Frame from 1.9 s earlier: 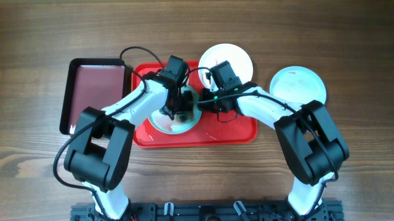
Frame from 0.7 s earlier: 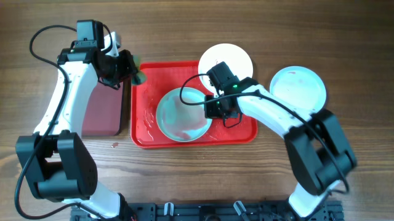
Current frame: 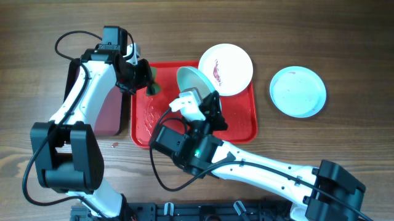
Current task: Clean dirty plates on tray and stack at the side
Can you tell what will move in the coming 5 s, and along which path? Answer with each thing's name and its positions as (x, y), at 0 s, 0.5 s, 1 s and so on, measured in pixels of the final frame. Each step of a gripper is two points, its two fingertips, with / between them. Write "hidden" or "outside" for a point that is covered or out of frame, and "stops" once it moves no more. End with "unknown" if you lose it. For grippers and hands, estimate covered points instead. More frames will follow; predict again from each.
light teal plate: (198, 90) (214, 85) (230, 81) (265, 85) (297, 91) stops
white plate: (225, 69) (225, 69) (225, 69) (225, 69) (225, 69) (225, 69) (206, 97) (201, 104) (193, 95) (191, 97) (190, 99)
green and yellow sponge: (152, 82) (152, 82) (152, 82) (152, 82) (152, 82) (152, 82) (152, 82) (152, 82) (152, 82) (164, 94) (177, 102)
robot's left gripper: (151, 82)/(151, 82) (151, 82)/(151, 82) (151, 82)/(151, 82) (150, 83)/(150, 82) (150, 83)/(150, 82) (150, 83)/(150, 82) (150, 83)/(150, 82) (150, 83)/(150, 83) (150, 83)/(150, 83) (160, 85)/(160, 85) (181, 102)/(181, 102)
robot's right gripper: (215, 91)/(215, 91) (210, 85)/(210, 85) (237, 84)/(237, 84) (339, 96)/(339, 96) (308, 93)/(316, 100) (243, 86)/(248, 89) (226, 109)/(229, 109) (216, 89)/(223, 87) (210, 98)/(219, 101) (214, 97)/(215, 97) (214, 98)/(214, 98)

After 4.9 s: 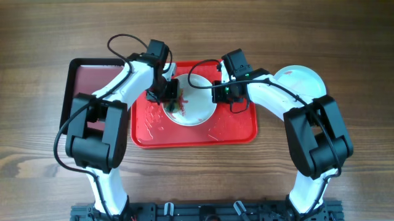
white plate: (190, 99) (189, 96) (187, 99) (185, 99) (185, 92) (187, 97) (185, 104) (182, 106) (183, 104) (198, 91) (209, 79)
green and yellow sponge: (173, 103) (192, 99) (192, 97) (189, 106) (169, 98) (187, 99) (187, 103) (175, 99) (176, 82) (157, 78) (163, 84)
robot's left gripper: (175, 101)/(175, 101) (194, 96)/(194, 96) (181, 96)/(181, 96) (189, 119)/(190, 119) (163, 94)/(163, 94) (189, 82)/(189, 82) (191, 91)/(191, 91) (170, 110)/(170, 110) (178, 85)/(178, 85) (151, 67)/(151, 67) (167, 84)/(167, 84)
robot's right gripper: (214, 98)/(214, 98) (214, 97)/(215, 97) (211, 99)/(212, 99) (211, 100)/(211, 100) (210, 99)/(210, 99) (212, 97)/(213, 97) (212, 98)/(212, 98) (208, 101)/(208, 101) (209, 100)/(210, 100) (220, 95)/(220, 95) (231, 81)/(231, 81)

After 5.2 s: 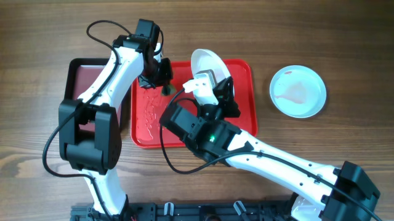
white plate: (212, 75) (212, 88) (247, 92) (299, 89) stops
green and yellow sponge: (168, 87) (168, 87) (168, 87) (168, 87) (128, 98) (93, 111) stops
robot's left gripper: (167, 83)/(167, 83) (167, 83)/(167, 83) (167, 83)/(167, 83) (167, 83)/(167, 83) (121, 86)/(121, 86) (83, 109)/(110, 96) (88, 87)/(116, 71) stops
robot's right gripper: (230, 77)/(230, 77) (216, 88)/(216, 88) (298, 85)/(298, 85) (314, 99)/(328, 110) (238, 77)/(261, 79) (228, 88)/(251, 90) (249, 74)/(280, 73) (258, 86)/(293, 85) (255, 84)/(289, 84) (269, 104)/(307, 93) (269, 116)/(302, 110)

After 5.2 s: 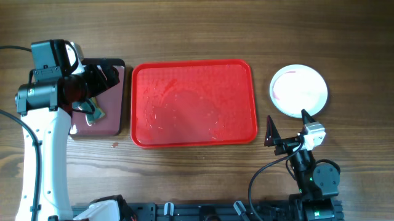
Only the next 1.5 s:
robot's left gripper: (89, 88)/(116, 71) (67, 89)/(103, 76) (87, 113)/(119, 107) (96, 120)/(126, 114)

